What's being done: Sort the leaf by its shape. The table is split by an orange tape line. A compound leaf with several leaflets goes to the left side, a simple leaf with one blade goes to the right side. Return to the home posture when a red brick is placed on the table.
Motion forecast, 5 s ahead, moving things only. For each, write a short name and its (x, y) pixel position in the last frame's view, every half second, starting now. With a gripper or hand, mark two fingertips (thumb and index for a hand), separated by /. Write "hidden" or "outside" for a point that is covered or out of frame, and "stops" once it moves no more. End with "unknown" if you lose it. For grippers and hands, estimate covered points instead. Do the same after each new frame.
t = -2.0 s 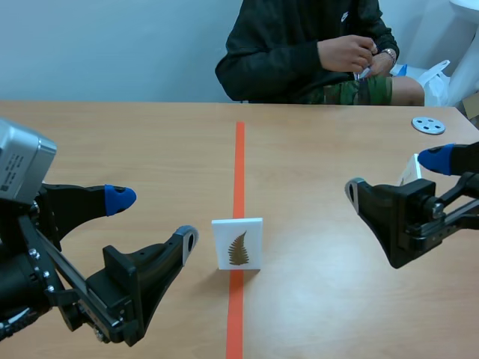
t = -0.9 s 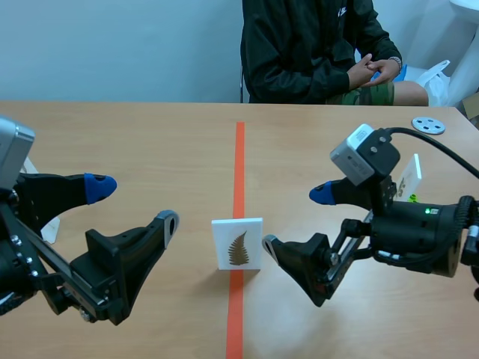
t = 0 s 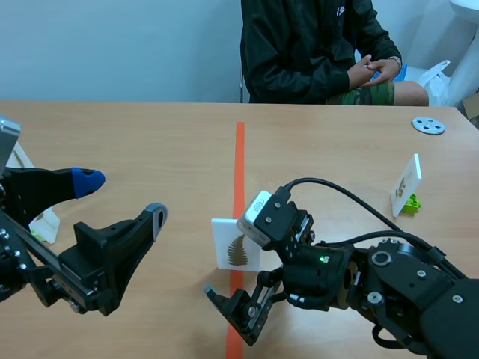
white card with fern leaf: (237, 245) (236, 249) (243, 229) (276, 194) (376, 199) (412, 216) stops
hand on the right: (367, 67)/(362, 85) (367, 67)/(362, 85) (367, 67)/(362, 85) (367, 67)/(362, 85) (367, 67)/(362, 85) (367, 67)/(362, 85) (367, 61)/(362, 79) (367, 56)/(362, 72) (364, 60)/(370, 73) outside outside
robot's right gripper: (208, 286)/(245, 233) (227, 259)/(238, 244) (234, 251)/(236, 248) (274, 195)/(277, 193) (373, 196)/(377, 195) (410, 212)/(413, 212) (404, 211)/(407, 211) (416, 212)/(419, 212) (411, 210)/(425, 211) (407, 180)/(437, 178) (399, 148)/(464, 137)

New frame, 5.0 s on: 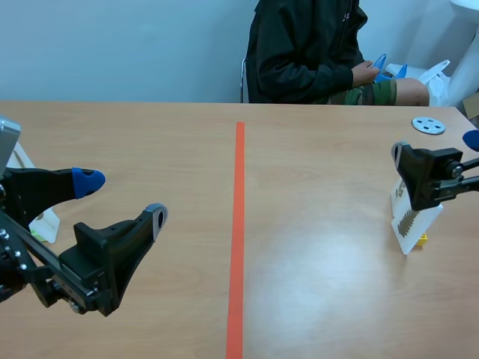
red and green brick flower: hidden (409, 57) (386, 48) (359, 66) (345, 70) (248, 174) (241, 239) stops
hand on the left: (371, 63)/(379, 70) (370, 62)/(379, 70) (371, 53)/(376, 58) (356, 59)/(361, 65) (339, 63)/(344, 71) (275, 163)/(208, 169) (275, 239)/(204, 225) (274, 180)/(203, 179) (293, 131)/(244, 135) (325, 89)/(313, 94) (345, 64)/(354, 70)
hand on the right: outside (408, 58)/(418, 53) (380, 46)/(397, 45) (354, 55)/(371, 64) (362, 46)/(367, 70) (372, 73)/(367, 88) (376, 78)/(373, 93) (373, 77)/(371, 92) (363, 72)/(359, 87) (349, 64)/(341, 78) (340, 60)/(330, 74)
robot's right gripper: (399, 148)/(464, 137) (377, 173)/(440, 153) (314, 207)/(371, 181) (313, 213)/(369, 184) (313, 210)/(369, 182) (313, 203)/(370, 176) stops

